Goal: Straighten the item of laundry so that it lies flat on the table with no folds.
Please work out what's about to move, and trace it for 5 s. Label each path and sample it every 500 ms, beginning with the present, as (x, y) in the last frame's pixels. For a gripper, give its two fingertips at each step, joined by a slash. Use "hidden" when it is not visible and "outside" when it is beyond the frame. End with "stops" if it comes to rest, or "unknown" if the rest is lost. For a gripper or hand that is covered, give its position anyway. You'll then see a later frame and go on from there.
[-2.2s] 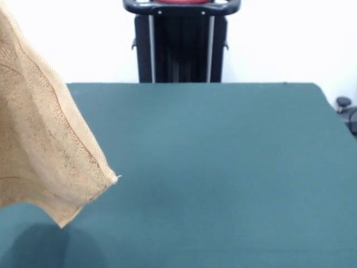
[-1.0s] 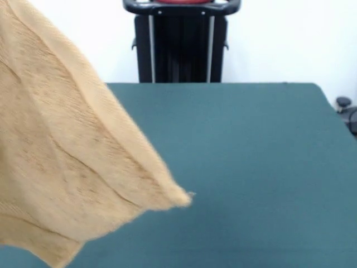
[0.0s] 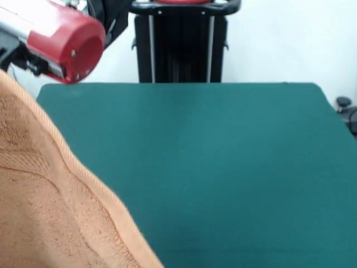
orange towel: (50, 201) (55, 200) (75, 189) (93, 170) (105, 159) (104, 152) (111, 151) (122, 153) (135, 151) (145, 146) (142, 142)
gripper: outside outside (16, 109)/(16, 109) (72, 76)/(72, 76) (91, 63)/(91, 63) (82, 56)/(82, 56) (91, 53)/(91, 53) (125, 59)/(125, 59) (151, 58)/(151, 58) (153, 56)/(153, 56) (150, 51)/(150, 51)

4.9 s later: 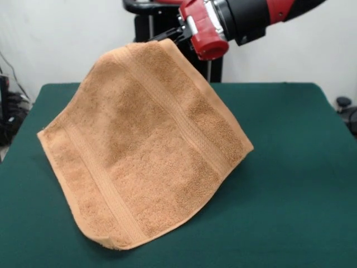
orange towel: (143, 143) (141, 137) (141, 138) (144, 141) (151, 147) (155, 153) (150, 163) (150, 168) (152, 168) (153, 170) (152, 174)
gripper: (151, 54)/(151, 54) (145, 47)/(145, 47) (144, 48)/(144, 48) (144, 51)/(144, 51) (163, 60)/(163, 60) (172, 72)/(172, 72) (155, 97)/(155, 97) (158, 118)/(151, 110) (172, 119)/(160, 107) (192, 119)/(178, 107) (196, 114)/(196, 114)

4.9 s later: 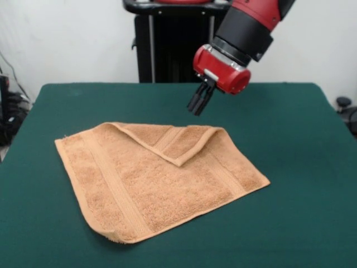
gripper: (194, 116)/(188, 111) (200, 116)/(200, 116) (188, 118)/(188, 118) (137, 135)/(137, 135) (100, 147)/(100, 147) (136, 155)/(136, 155) (162, 150)/(162, 150) (167, 152)/(167, 152) (161, 149)/(161, 149) (153, 137)/(153, 137) (145, 130)/(145, 130)

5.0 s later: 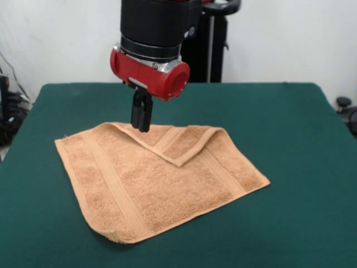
gripper: (141, 131)/(141, 131) (146, 131)/(146, 131) (194, 119)/(194, 119) (237, 97)/(237, 97) (234, 93)/(234, 93) (201, 88)/(201, 88) (177, 103)/(177, 103) (180, 121)/(180, 121) (184, 131)/(184, 131) (182, 139)/(182, 139) (180, 169)/(180, 169)

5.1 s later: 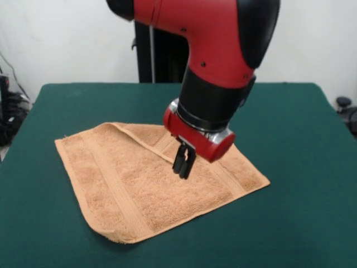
gripper: (181, 177)/(181, 177) (183, 191)/(183, 191) (190, 181)/(190, 181) (194, 149)/(194, 149) (187, 135)/(187, 135) (182, 134)/(182, 134) (182, 131)/(182, 131) (181, 133)/(181, 133) (173, 143)/(173, 143) (176, 143)/(175, 143) (190, 148)/(173, 135)

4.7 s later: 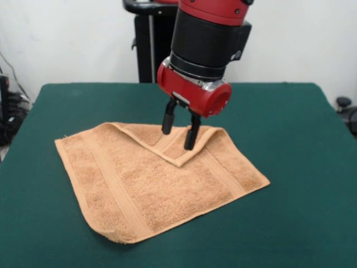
gripper: (185, 148)/(171, 138) (193, 146)/(176, 133) (198, 142)/(181, 130) (205, 143)/(188, 129) (191, 160)/(173, 145) (167, 182)/(151, 166) (177, 164)/(161, 148) (195, 129)/(177, 114) (194, 123)/(176, 108) (188, 118)/(173, 104) (192, 114)/(178, 100)

